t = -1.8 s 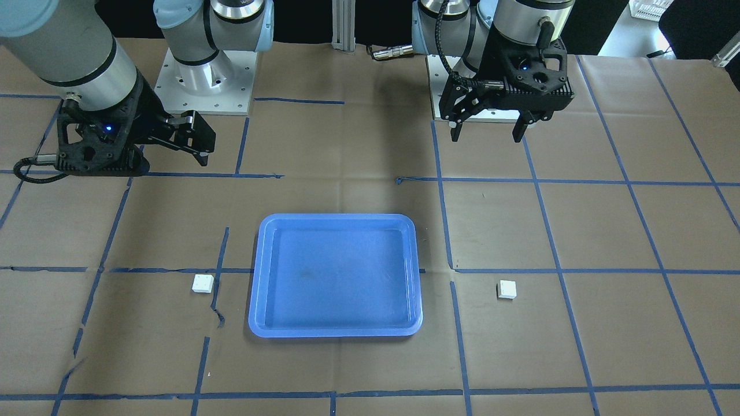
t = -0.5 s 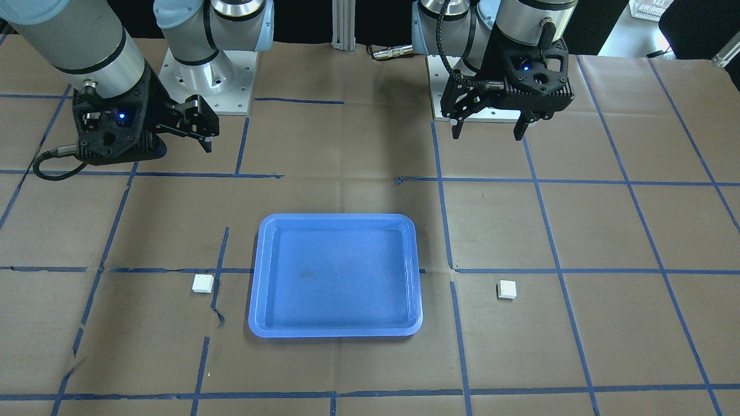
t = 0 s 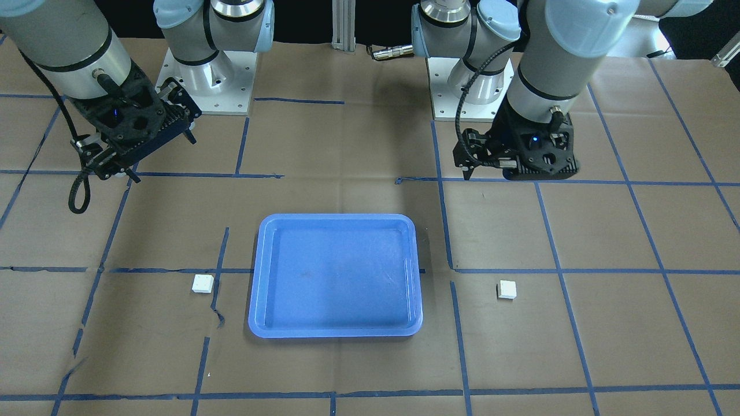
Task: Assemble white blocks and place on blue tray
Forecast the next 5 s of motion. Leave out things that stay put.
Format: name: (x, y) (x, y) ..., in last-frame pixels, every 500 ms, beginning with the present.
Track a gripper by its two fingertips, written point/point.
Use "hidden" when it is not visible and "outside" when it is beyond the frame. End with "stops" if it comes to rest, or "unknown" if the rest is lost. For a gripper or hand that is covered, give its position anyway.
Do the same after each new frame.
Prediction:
robot's left gripper: (521, 175)/(470, 176) (550, 238)/(503, 239) (535, 285)/(492, 280) (527, 294)/(486, 288) (515, 293)/(492, 289) (512, 294)/(496, 291) (454, 285)/(439, 276) (389, 268)/(382, 254) (361, 266)/(359, 251) (351, 275)/(350, 260) (351, 276)/(349, 246)
robot's right gripper: (190, 144)/(140, 180) (141, 177)/(118, 227) (148, 214)/(133, 263) (183, 249)/(171, 294) (203, 258)/(191, 300) (207, 260)/(200, 300) (202, 260)/(195, 300) (199, 262)/(192, 300) (202, 268)/(196, 296) (201, 276)/(198, 291) (197, 278)/(194, 294)

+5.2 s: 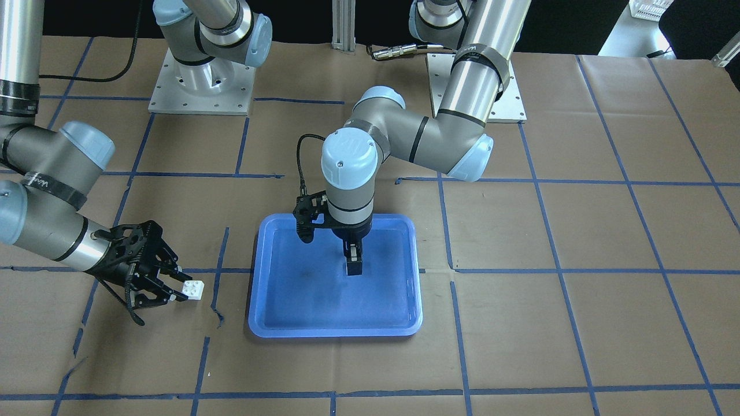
small white block: (193, 289) (238, 283) (284, 277) (323, 271) (327, 268) (330, 266) (333, 265) (336, 265) stops
robot's left gripper: (353, 269)/(351, 235) (381, 224)/(373, 189) (418, 180)/(402, 143) (466, 167)/(425, 135) (510, 157)/(452, 150) (504, 149)/(450, 156) (502, 145)/(448, 148) stops
robot's right gripper: (192, 282)/(188, 298) (198, 279)/(194, 296) (273, 268)/(270, 284) (321, 266)/(320, 281) (327, 263)/(326, 277) (328, 258)/(328, 272) (330, 260)/(330, 274) (334, 258)/(334, 272) stops

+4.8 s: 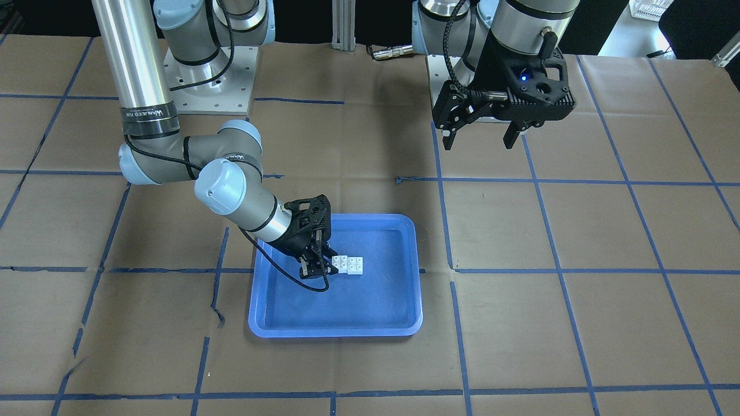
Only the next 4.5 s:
robot's right gripper: (336, 258)/(336, 272) (336, 260)/(336, 274) (337, 260)/(336, 274) (336, 255)/(336, 278) (335, 253)/(334, 282) (324, 247)/(317, 286) (292, 216)/(258, 250) (231, 174)/(176, 184) (207, 127)/(148, 128) (207, 124)/(148, 124)

